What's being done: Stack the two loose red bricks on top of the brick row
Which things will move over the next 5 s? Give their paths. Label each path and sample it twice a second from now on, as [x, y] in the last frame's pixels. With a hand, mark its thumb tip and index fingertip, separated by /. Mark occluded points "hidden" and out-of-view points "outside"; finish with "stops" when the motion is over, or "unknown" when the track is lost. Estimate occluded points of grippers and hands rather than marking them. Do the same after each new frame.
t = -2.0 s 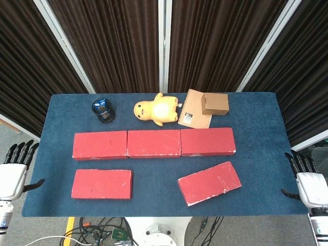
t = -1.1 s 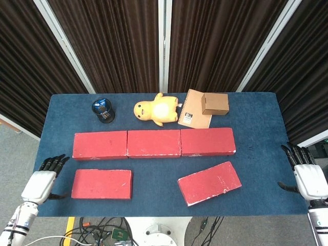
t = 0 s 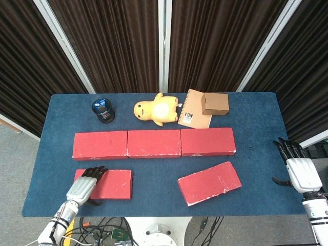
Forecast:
red brick: [102, 184] [102, 184] [102, 183] [101, 185] [101, 182] [99, 168] [108, 148] [115, 141] [119, 140] stops
left robot hand: [101, 203]/[108, 169] [101, 201]/[110, 167] [103, 200]/[112, 167] [103, 200]/[111, 167] [103, 198]/[110, 166] [100, 186]/[107, 151] [106, 164]/[116, 132] [117, 156]/[124, 126] [121, 154]/[127, 125] stops
right robot hand: [272, 178]/[273, 141] [272, 178]/[273, 141] [272, 179]/[273, 142] [272, 180]/[273, 144] [274, 180]/[275, 143] [277, 178]/[278, 140] [275, 176]/[277, 138] [275, 174]/[278, 137] stops

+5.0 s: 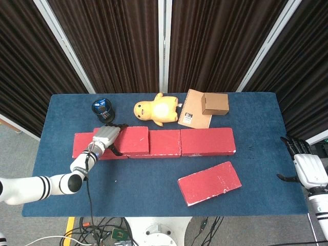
left robot hand: [122, 154]/[128, 126] [122, 154]/[128, 126] [123, 155]/[128, 126] [124, 155]/[130, 125] [124, 155]/[131, 125] [124, 155]/[131, 126] [124, 156]/[131, 126] [124, 156]/[131, 126] [120, 155]/[127, 122] [97, 157]/[102, 117] [69, 175]/[64, 139]
right robot hand: [277, 175]/[280, 137] [276, 175]/[280, 138] [277, 176]/[279, 138] [277, 175]/[280, 138] [277, 175]/[280, 138] [277, 175]/[281, 138] [278, 175]/[281, 138] [279, 175]/[282, 138] [277, 175]/[280, 138] [264, 178]/[260, 141] [237, 194]/[218, 163]

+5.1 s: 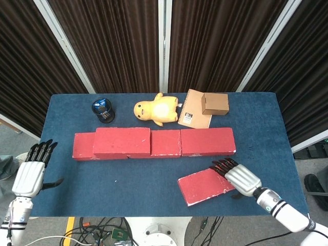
chipped red brick: [210, 183] [210, 183] [210, 183] [209, 182] [209, 177] [205, 153] [197, 138] [184, 140] stops
left robot hand: [63, 179]/[57, 143] [62, 186]/[55, 150] [60, 189]/[54, 152] [59, 189]/[53, 153] [58, 190]/[53, 154] stops
right robot hand: [232, 197]/[210, 167] [221, 200]/[198, 172] [217, 198]/[195, 170] [217, 196]/[196, 168] [216, 191]/[197, 161] [211, 168]/[196, 136] [201, 153]/[190, 121] [187, 154]/[176, 124] [184, 155]/[171, 124] stops

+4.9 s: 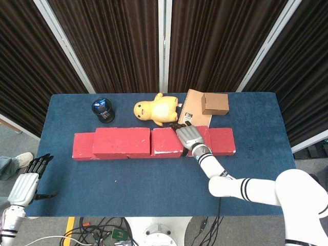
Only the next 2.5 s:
left robot hand: [58, 192]/[53, 156] [58, 192]/[53, 156] [57, 192]/[52, 157] [57, 192]/[51, 156] [55, 190]/[49, 153] [52, 186]/[46, 150]
right robot hand: [182, 155]/[170, 125] [179, 155]/[167, 124] [177, 155]/[165, 125] [178, 156]/[166, 125] [193, 158]/[183, 125] [236, 169]/[231, 134]

